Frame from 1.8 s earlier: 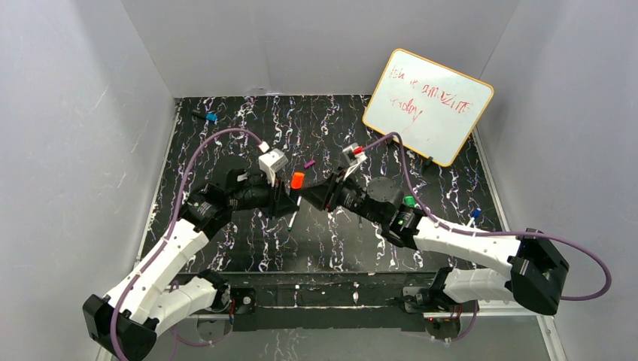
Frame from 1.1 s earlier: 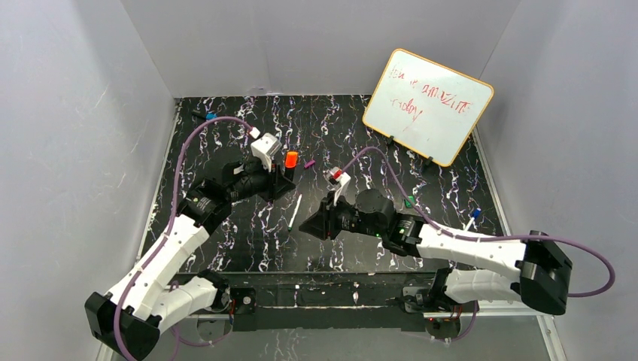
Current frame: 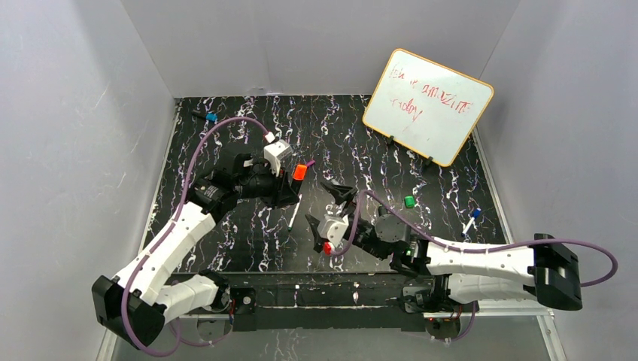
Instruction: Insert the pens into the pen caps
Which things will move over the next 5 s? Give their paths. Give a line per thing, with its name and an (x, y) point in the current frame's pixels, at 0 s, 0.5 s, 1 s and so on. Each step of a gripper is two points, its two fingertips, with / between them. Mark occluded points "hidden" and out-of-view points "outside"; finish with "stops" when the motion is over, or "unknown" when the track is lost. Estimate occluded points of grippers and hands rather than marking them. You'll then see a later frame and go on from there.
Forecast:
black highlighter with orange cap: (296, 182) (296, 183) (290, 186) (292, 185) (298, 186) (301, 187) (302, 189) (304, 194) (305, 194) (302, 194) (299, 195)
robot's left gripper: (298, 198)/(299, 199) (298, 200)/(299, 201) (291, 201)/(292, 202) (295, 199)/(297, 201) (304, 203)/(305, 204) (307, 203)/(308, 204) (307, 205)/(308, 206) (308, 208)/(309, 210) (308, 208)/(309, 209) (304, 209)/(305, 210) (303, 210)/(304, 211)
robot's right gripper: (306, 211)/(320, 182) (300, 209)/(312, 177) (310, 150)/(335, 130) (304, 166)/(316, 155) (301, 173)/(304, 166) (302, 171)/(302, 168) (301, 173)/(302, 171) (306, 179)/(307, 177) (305, 179)/(306, 176) (303, 181)/(303, 178) (301, 183)/(302, 180)

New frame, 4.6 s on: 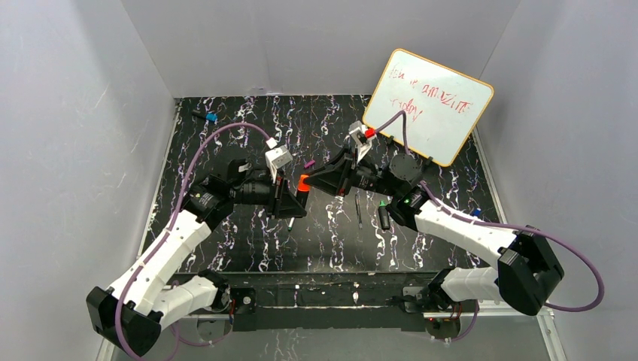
black highlighter with orange cap: (302, 193) (299, 195) (295, 197) (292, 199) (291, 197) (290, 194) (289, 188) (289, 188) (291, 193) (291, 191) (283, 182)
robot's left gripper: (305, 208)/(306, 209) (303, 210)/(304, 211) (298, 212)/(299, 213) (294, 216)/(295, 217) (294, 214)/(295, 215) (293, 208)/(294, 210) (299, 198)/(299, 200) (299, 201)/(299, 203) (295, 202)/(296, 204) (295, 191)/(296, 193) (289, 173)/(291, 176)
robot's right gripper: (303, 180)/(304, 177) (302, 183)/(303, 180) (295, 186)/(296, 182) (292, 190)/(293, 187) (291, 188)/(292, 185) (288, 186)/(289, 182) (285, 184)/(286, 180) (287, 189)/(288, 185) (294, 195)/(295, 191) (293, 215)/(296, 201) (311, 225)/(316, 207)

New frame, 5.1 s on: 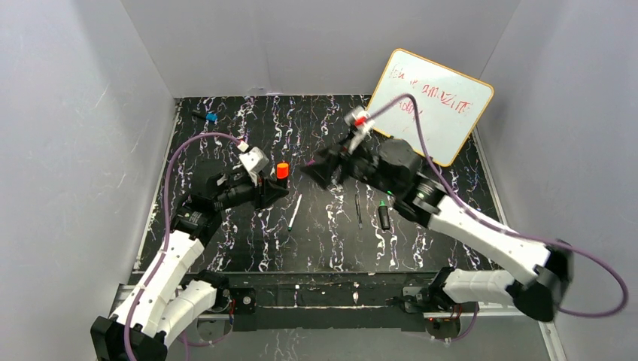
black highlighter with orange cap: (281, 179) (282, 178) (282, 177) (283, 178) (284, 180) (283, 179) (282, 176) (277, 170) (274, 166) (274, 166) (275, 171)
robot's left gripper: (287, 188)/(288, 190) (288, 186)/(290, 188) (289, 185)/(290, 187) (289, 186)/(291, 187) (288, 189)/(290, 190) (287, 185)/(289, 186) (287, 180)/(289, 182) (281, 171)/(283, 173) (282, 173)/(284, 175) (282, 174)/(284, 176) (284, 178)/(285, 180)
robot's right gripper: (300, 165)/(315, 152) (279, 149)/(297, 140) (274, 141)/(293, 131) (269, 150)/(286, 139) (269, 157)/(286, 147) (268, 155)/(284, 146) (265, 155)/(280, 146) (265, 165)/(280, 156) (263, 165)/(278, 153) (263, 158)/(277, 144) (257, 146)/(271, 134)

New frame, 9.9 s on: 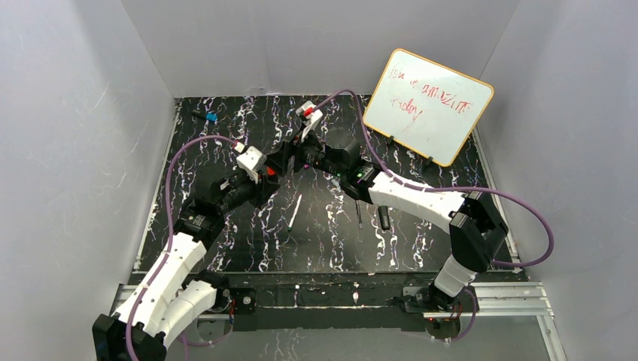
robot's left gripper: (276, 181)/(278, 182) (275, 179)/(278, 180) (275, 178)/(277, 180) (275, 178)/(277, 180) (275, 178)/(277, 180) (274, 180)/(276, 181) (273, 178)/(276, 180) (274, 179)/(276, 181) (270, 189)/(273, 191) (274, 189)/(276, 191) (266, 166)/(268, 166)
robot's right gripper: (261, 160)/(275, 148) (260, 159)/(274, 148) (260, 160)/(274, 149) (261, 160)/(276, 149) (261, 160)/(275, 149) (262, 163)/(276, 152) (262, 163)/(275, 152) (254, 161)/(269, 149) (251, 162)/(265, 150) (286, 132)/(302, 127) (316, 150)/(333, 144)

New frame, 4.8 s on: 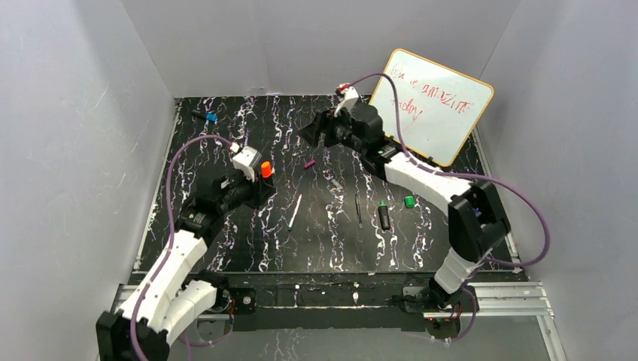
black highlighter with orange cap: (266, 179) hidden hidden hidden (241, 185) (241, 185) (241, 185) (241, 185) (241, 185) hidden hidden
robot's left gripper: (272, 187)/(274, 188) (266, 168)/(268, 168) (254, 164)/(256, 163) (239, 196)/(242, 196) (225, 196)/(240, 195) (247, 149)/(267, 149) (276, 206)/(295, 210) (285, 209)/(298, 211) (292, 212)/(296, 213) (294, 209)/(296, 209) (272, 187)/(274, 187)
robot's right gripper: (298, 131)/(315, 127) (321, 154)/(338, 147) (332, 169)/(348, 162) (335, 179)/(351, 173) (336, 182)/(351, 176) (337, 191)/(352, 185) (343, 197)/(359, 189) (347, 201)/(364, 195) (347, 201)/(364, 195) (345, 201)/(362, 195) (316, 140)/(334, 148)

